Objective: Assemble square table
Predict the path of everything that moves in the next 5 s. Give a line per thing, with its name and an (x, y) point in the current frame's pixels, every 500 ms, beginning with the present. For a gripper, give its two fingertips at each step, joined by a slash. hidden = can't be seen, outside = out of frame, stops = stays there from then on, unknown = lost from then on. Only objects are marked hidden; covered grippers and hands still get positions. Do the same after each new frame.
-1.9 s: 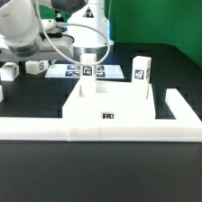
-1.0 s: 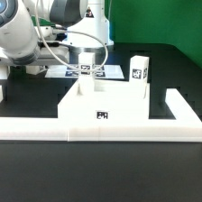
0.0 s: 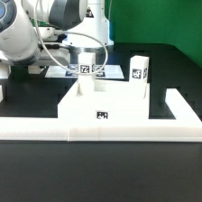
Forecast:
white tagged table leg: (37, 66) (37, 67) (36, 65) (36, 53) (36, 43) (37, 39) (42, 41) (70, 26) (85, 20) (94, 36) (112, 58)
gripper: (28, 66)/(40, 66) (28, 67)/(40, 66) (29, 67)/(40, 67) (28, 52)/(41, 51) (28, 43)/(41, 42) (28, 34)/(43, 33) (32, 32)/(48, 33) (51, 20)/(68, 21) (74, 9)/(91, 8) (79, 11)/(97, 11) (103, 46)/(121, 45)

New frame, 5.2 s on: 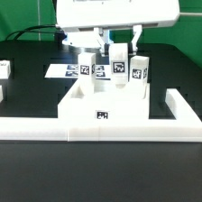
white tagged table leg: (119, 67) (127, 70) (136, 73) (132, 79) (134, 80) (131, 83) (141, 86) (157, 89) (155, 90) (159, 92) (160, 92)
white square tabletop: (107, 100) (107, 100) (107, 100) (107, 100) (109, 100) (109, 100) (115, 102) (123, 105) (121, 105) (123, 106) (124, 106)
white tagged table leg: (87, 73) (87, 73) (87, 73) (87, 73) (92, 73) (97, 72) (96, 74) (94, 77) (95, 77) (93, 79) (92, 79)
white tagged table leg: (139, 77) (139, 77) (139, 77) (139, 77) (144, 78) (146, 80) (147, 80) (148, 79) (148, 80) (147, 80) (146, 80)
gripper: (110, 55)/(128, 54) (119, 57)/(136, 56) (127, 60)/(144, 60) (123, 67)/(140, 67) (126, 69)/(144, 69) (121, 69)/(138, 69) (120, 77)/(137, 76) (146, 78)/(163, 78) (145, 78)/(162, 78) (151, 80)/(168, 80) (151, 81)/(169, 81)

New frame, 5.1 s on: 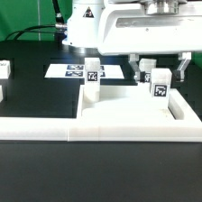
gripper: (145, 81)/(174, 80) (140, 82)/(179, 80) (140, 82)/(179, 80) (138, 75)/(177, 72) (134, 77)/(173, 75) (139, 83)/(178, 82) (150, 82)/(167, 83) (151, 82)/(166, 86) (157, 83)/(163, 89) (154, 81)/(165, 91) (145, 81)/(176, 91)

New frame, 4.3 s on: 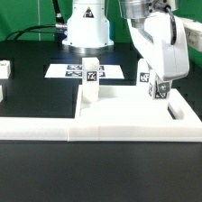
white tagged table leg: (159, 92) (161, 93) (162, 93) (161, 93) (159, 93) (160, 93) (164, 94) (166, 94) (166, 94) (165, 94) (166, 94)
white square tabletop: (122, 106) (122, 106) (122, 106) (123, 106) (123, 106) (125, 106) (128, 106) (128, 106) (128, 106) (128, 106) (130, 106)
white tagged table leg: (91, 79) (91, 79) (91, 79) (91, 79) (91, 79) (93, 79) (96, 79) (96, 79) (96, 79) (96, 79) (98, 79)
white tagged table leg: (145, 80) (145, 80) (146, 80) (146, 80) (146, 80) (148, 81) (150, 81) (150, 81) (150, 81) (150, 81) (152, 81)
gripper: (157, 83)/(162, 89) (148, 81)/(176, 91) (141, 83)/(179, 89) (150, 86)/(174, 88) (154, 86)/(171, 89) (159, 84)/(169, 90) (164, 86)/(170, 92) (155, 83)/(185, 92) (144, 85)/(183, 89) (149, 86)/(180, 88) (157, 86)/(173, 90)

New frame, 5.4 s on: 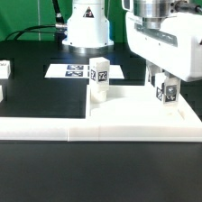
white tagged table leg: (168, 95) (172, 95) (173, 95) (173, 95) (173, 95) (173, 95) (172, 95) (173, 96) stops
white square tabletop: (132, 106) (135, 106) stops
white tagged table leg: (99, 79) (102, 79) stops
gripper: (157, 87)/(166, 92) (165, 86)/(169, 92) (162, 83)/(188, 95) (155, 84)/(192, 92) (156, 89)/(196, 90) (166, 89)/(184, 90) (165, 88)/(178, 93) (171, 88)/(176, 93) (167, 86)/(183, 96) (158, 87)/(192, 95) (154, 89)/(194, 91)

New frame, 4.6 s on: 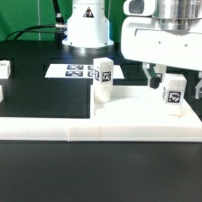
gripper: (158, 88)/(193, 95) (155, 89)/(195, 91) (164, 89)/(185, 91) (164, 88)/(178, 93) (165, 88)/(170, 93) (167, 87)/(168, 94) (159, 88)/(183, 98) (154, 89)/(190, 95) (153, 91)/(192, 94) (162, 91)/(182, 94) (167, 91)/(179, 96)

